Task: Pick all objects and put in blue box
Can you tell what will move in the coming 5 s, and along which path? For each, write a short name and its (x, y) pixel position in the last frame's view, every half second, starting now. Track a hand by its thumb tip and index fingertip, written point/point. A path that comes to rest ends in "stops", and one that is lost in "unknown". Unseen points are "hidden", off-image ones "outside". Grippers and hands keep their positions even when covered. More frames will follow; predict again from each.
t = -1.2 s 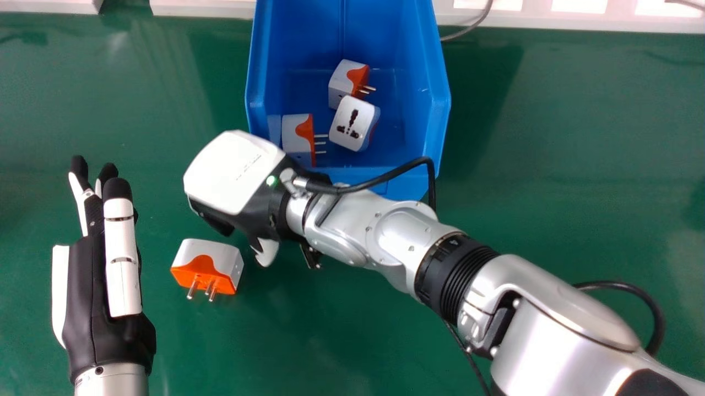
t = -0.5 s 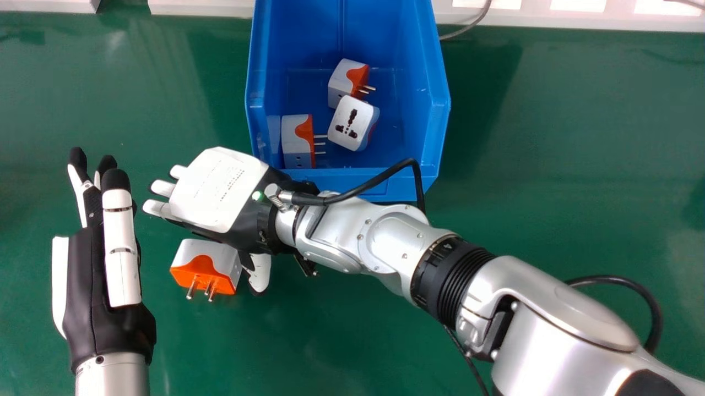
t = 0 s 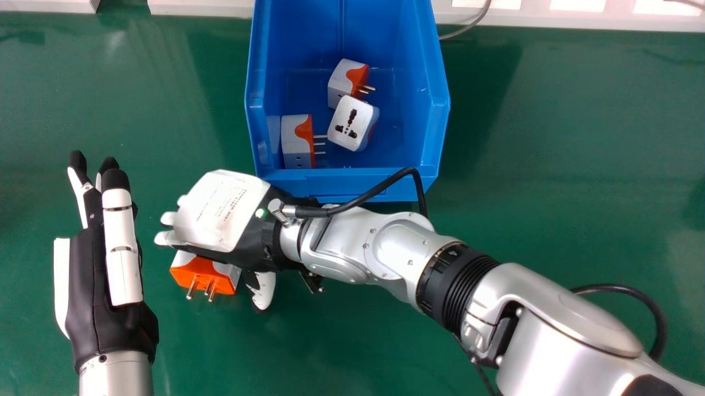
white and orange plug adapter: (207, 267) (220, 273) (239, 281) (246, 285) (259, 298) (277, 292) (305, 196) (305, 79) (317, 63) (321, 84) (329, 105)
left robot hand: (115, 175)/(77, 156) (118, 172)/(81, 154) (120, 172)/(82, 152) (115, 171)/(77, 152) (106, 169)/(69, 153) (97, 167)/(61, 154) (88, 166)/(52, 152) (90, 167)/(55, 154) (87, 167)/(54, 154) (89, 167)/(56, 154) (93, 167)/(60, 154)
right robot hand: (260, 307)/(161, 242) (269, 311)/(185, 261) (275, 310)/(202, 258) (277, 317)/(204, 258) (291, 336)/(220, 273) (306, 336)/(241, 267) (323, 250)/(271, 163) (315, 136)/(279, 40) (324, 110)/(300, 29) (324, 129)/(305, 46) (324, 135)/(308, 40)

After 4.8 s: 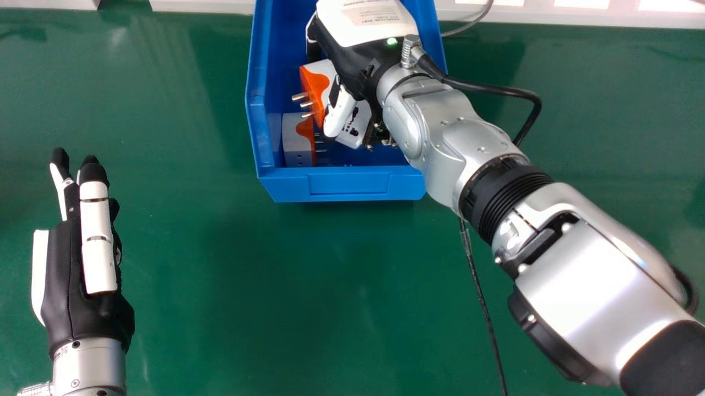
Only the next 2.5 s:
white and orange plug adapter: (325, 91) (336, 124) (344, 142) (343, 144) stops
left robot hand: (93, 167)/(60, 154) (94, 167)/(61, 154) (94, 167)/(61, 154) (87, 172)/(53, 159) (80, 177)/(46, 164) (75, 181)/(41, 168)
right robot hand: (328, 136)/(313, 55) (317, 132)/(302, 18) (314, 112)/(308, 0) (371, 159)/(381, 50) (428, 206)/(453, 101) (474, 243)/(511, 141)

